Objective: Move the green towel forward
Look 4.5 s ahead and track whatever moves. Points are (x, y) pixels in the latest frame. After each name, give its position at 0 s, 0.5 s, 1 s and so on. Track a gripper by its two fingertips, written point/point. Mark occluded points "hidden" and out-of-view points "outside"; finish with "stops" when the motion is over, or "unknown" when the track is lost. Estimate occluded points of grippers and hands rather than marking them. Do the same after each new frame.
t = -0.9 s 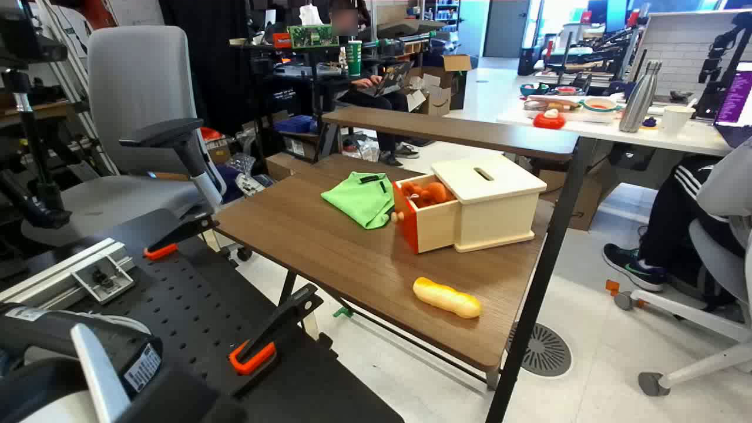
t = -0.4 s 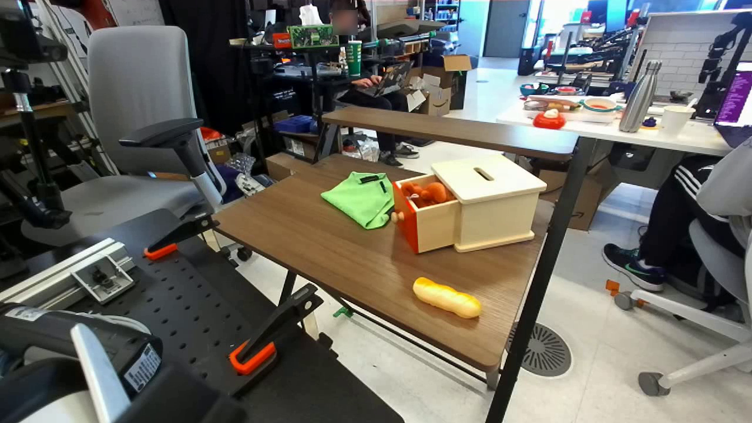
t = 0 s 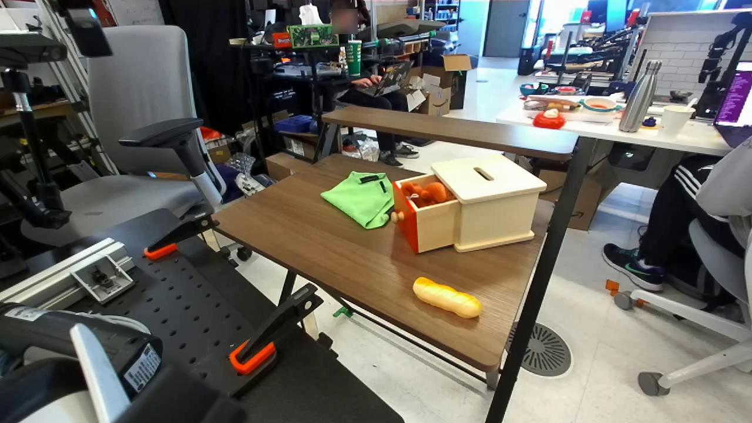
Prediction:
green towel: (361, 199) (361, 199) (361, 199) (361, 199) (361, 199) (360, 199) (353, 202) (334, 207) (311, 215) (288, 224)
gripper: (102, 52)/(96, 53) (217, 109)/(199, 95) (300, 132)/(281, 113) (359, 148)/(343, 128) (380, 180)/(367, 160) (377, 202)/(364, 182) (366, 213)/(353, 195) (345, 225)/(334, 208) (326, 231)/(315, 215) (301, 240)/(289, 225)

